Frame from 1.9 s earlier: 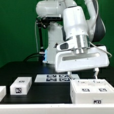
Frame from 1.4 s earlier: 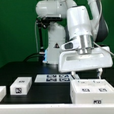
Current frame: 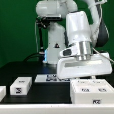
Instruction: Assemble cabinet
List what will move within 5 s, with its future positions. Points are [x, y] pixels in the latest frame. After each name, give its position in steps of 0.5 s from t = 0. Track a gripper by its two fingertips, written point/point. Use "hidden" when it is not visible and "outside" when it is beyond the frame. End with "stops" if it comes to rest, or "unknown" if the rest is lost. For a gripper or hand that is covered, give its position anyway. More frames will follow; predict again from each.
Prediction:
white cabinet body with two doors: [92, 93] [93, 93] [93, 87] [93, 85] [93, 81] [93, 76] [94, 76] [91, 77] [91, 80] [94, 82] [92, 83]
gripper: [82, 91]/[92, 89] [83, 91]/[89, 90] [84, 86]/[90, 85] [86, 71]/[92, 71] [84, 60]/[90, 60] [85, 58]/[91, 57] [86, 55]/[93, 54] [83, 55]/[90, 54] [85, 58]/[91, 57] [89, 59]/[96, 59] [85, 60]/[99, 59]

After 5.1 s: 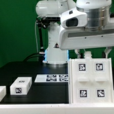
white cabinet body with two doors: [91, 83] [90, 83] [90, 85] stops
gripper: [85, 60]/[99, 59] [82, 60]/[103, 58] [80, 58]/[102, 56] [78, 48]/[99, 46] [73, 52]/[93, 51] [56, 56]/[75, 55] [52, 58]/[71, 57] [33, 65]/[51, 63] [22, 72]/[40, 71] [14, 76]/[32, 75] [11, 81]/[29, 80]

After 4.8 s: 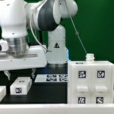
white rectangular cabinet top block: [21, 86] [21, 86] [22, 86] [22, 85] [27, 75] [37, 57] [46, 51] [63, 43] [78, 43] [96, 47] [93, 51]
gripper: [12, 80]/[29, 79] [12, 83]/[29, 82] [14, 86]/[31, 86] [15, 86]/[29, 86] [17, 77]/[32, 76] [29, 59]/[45, 58] [37, 51]/[55, 50] [49, 45]/[68, 44] [63, 43]/[82, 42] [84, 48]/[104, 47] [80, 51]/[100, 50]

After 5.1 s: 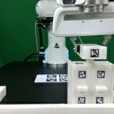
white cabinet body with two doors: [90, 86] [90, 86] [90, 86] [90, 86] [91, 86] [91, 86] [91, 86] [94, 86] [95, 86] stops
white rectangular cabinet top block: [93, 51] [92, 54] [91, 56] [93, 56] [95, 56] [96, 56] [94, 56] [91, 56] [94, 56] [95, 55] [96, 56]
gripper: [80, 52]/[100, 51] [79, 56]/[99, 56] [78, 57]/[101, 56] [78, 57]/[102, 56] [81, 58]/[104, 57] [82, 58]/[102, 57] [81, 58]/[102, 58] [84, 58]/[104, 59] [86, 57]/[100, 59] [90, 56]/[95, 59] [92, 57]/[94, 60]

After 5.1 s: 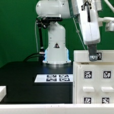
white rectangular cabinet top block: [96, 56] [96, 56] [96, 56] [96, 56] [96, 56] [96, 56] [96, 56] [96, 56] [96, 56] [94, 55] [94, 55]
gripper: [92, 57]/[94, 60] [92, 50]/[99, 51] [90, 48]/[109, 47] [88, 49]/[112, 47] [94, 45]/outside [94, 47]/[106, 44] [97, 48]/[98, 45] [96, 54]/[96, 50] [96, 53]/[96, 50] [95, 50]/[95, 50] [95, 50]/[95, 50]

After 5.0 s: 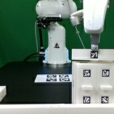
white cabinet body with two doors: [95, 85] [95, 85] [95, 86] [95, 86] [95, 86] [95, 85] [94, 85] [92, 85] [92, 86] stops
white rectangular cabinet top block: [94, 55] [94, 55] [94, 56] [94, 56] [94, 56] [94, 55] [93, 55] [92, 55] [92, 57] stops
gripper: [95, 50]/[95, 50] [93, 49]/[95, 46] [95, 51]/[97, 48] [96, 53]/[100, 50] [93, 53]/[98, 50] [95, 50]/[96, 50] [90, 50]/[92, 50] [88, 50]/[90, 50] [84, 51]/[93, 48] [85, 54]/[97, 51] [86, 53]/[98, 51]

